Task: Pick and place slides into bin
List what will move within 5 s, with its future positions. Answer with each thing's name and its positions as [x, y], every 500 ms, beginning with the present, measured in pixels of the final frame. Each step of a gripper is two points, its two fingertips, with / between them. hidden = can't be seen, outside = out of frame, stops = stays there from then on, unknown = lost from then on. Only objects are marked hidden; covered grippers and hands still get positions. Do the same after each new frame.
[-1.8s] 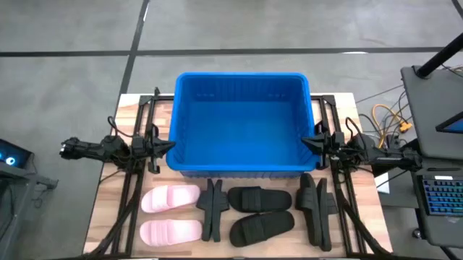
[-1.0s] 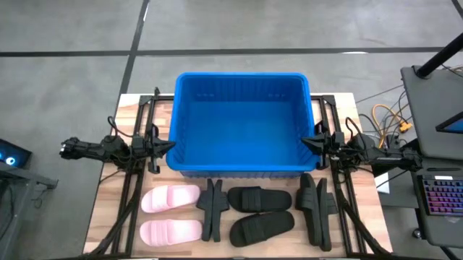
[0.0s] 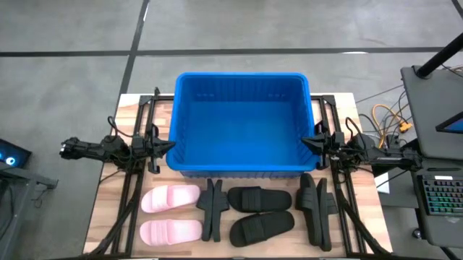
pink slide sandal: [171, 198] [171, 198] [171, 198] [171, 198] [171, 198] [171, 198] [171, 198] [171, 198] [171, 198] [171, 200] [184, 191]
robot's left gripper: [179, 146]/[179, 146] [178, 142]/[178, 142] [177, 144]/[177, 144] [164, 127]/[164, 127] [180, 119]/[179, 126] [197, 149]/[200, 155] [175, 204]/[181, 208] [170, 207]/[179, 209] [161, 201]/[169, 202] [157, 200]/[161, 200] [156, 200]/[156, 200]
robot's right gripper: [302, 139]/[302, 139] [304, 137]/[304, 137] [329, 120]/[329, 120] [326, 118]/[324, 116] [298, 117]/[299, 109] [302, 116]/[306, 108] stops

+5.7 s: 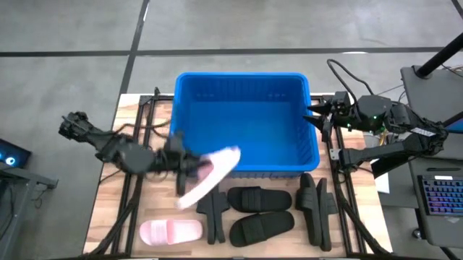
pink slide sandal: [208, 176] [214, 118] [210, 111] [205, 116] [203, 119] stops
robot's left gripper: [212, 158]/[212, 158] [214, 97]/[214, 97] [210, 99]/[210, 99] [200, 104]/[200, 104] [202, 107]/[202, 107] [200, 106]/[201, 108] [198, 102]/[199, 115] [202, 106]/[210, 118] [209, 152]/[210, 160] [188, 212]/[202, 219] [160, 240]/[178, 240]

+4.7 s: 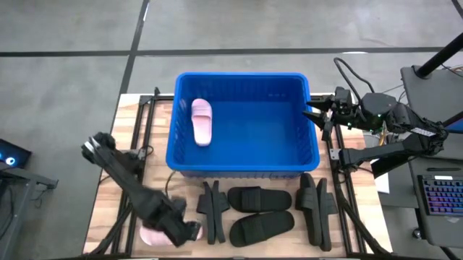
pink slide sandal: [171, 232] [171, 232] [182, 225] [193, 219] [205, 212] [206, 155] [206, 111] [200, 121] stops
robot's left gripper: [169, 232]/[187, 237] [154, 237]/[172, 236] [147, 226]/[157, 226] [156, 231]/[156, 232] [216, 195]/[216, 195] [214, 98]/[214, 98] [209, 102]/[209, 102] [199, 106]/[199, 106] [202, 106]/[202, 109] [200, 96]/[201, 110] [194, 91]/[200, 107]

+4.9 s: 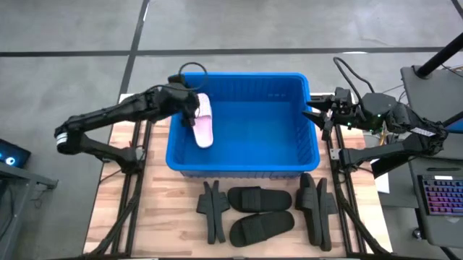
black slide sandal: [207, 212] [207, 212] [207, 212] [207, 212] [207, 212] [205, 212] [196, 218] [183, 221] [197, 183] [211, 146] [222, 117]
robot's left gripper: [195, 88]/[199, 104] [206, 156]/[199, 167] [206, 201]/[207, 218] [199, 214]/[203, 225] [195, 209]/[199, 219] [197, 201]/[202, 209] [193, 209]/[193, 209] [191, 185]/[191, 185] [220, 107]/[221, 107] [220, 97]/[220, 97] [220, 104]/[220, 104]

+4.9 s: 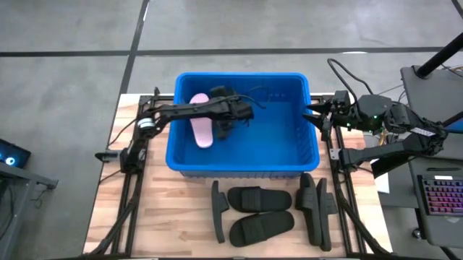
black slide sandal: [219, 210] [219, 210] [219, 210] [219, 210] [219, 210] [219, 210] [218, 210] [209, 212] [203, 222] [228, 181] [238, 133]
robot's left gripper: [221, 103]/[221, 103] [217, 104]/[218, 109] [222, 110]/[225, 123] [235, 132]/[234, 150] [231, 183]/[225, 202] [231, 200]/[226, 218] [228, 196]/[224, 212] [211, 197]/[209, 208] [203, 206]/[203, 206] [241, 187]/[241, 187] [245, 115]/[245, 115]

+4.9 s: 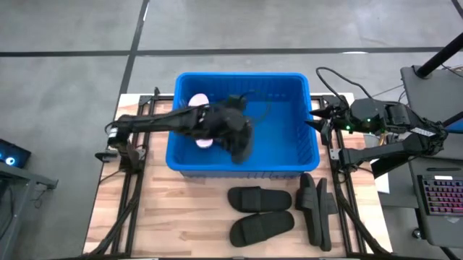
black slide sandal: [241, 137] [226, 118] [224, 118] [222, 118] [221, 118] stops
robot's left gripper: [247, 122]/[247, 122] [234, 102]/[234, 102] [230, 104]/[230, 104] [227, 105]/[227, 105] [228, 99]/[223, 108] [227, 99]/[220, 111] [228, 100]/[224, 115] [231, 122]/[236, 140] [236, 197]/[237, 214] [237, 209]/[243, 225] [245, 208]/[253, 220]

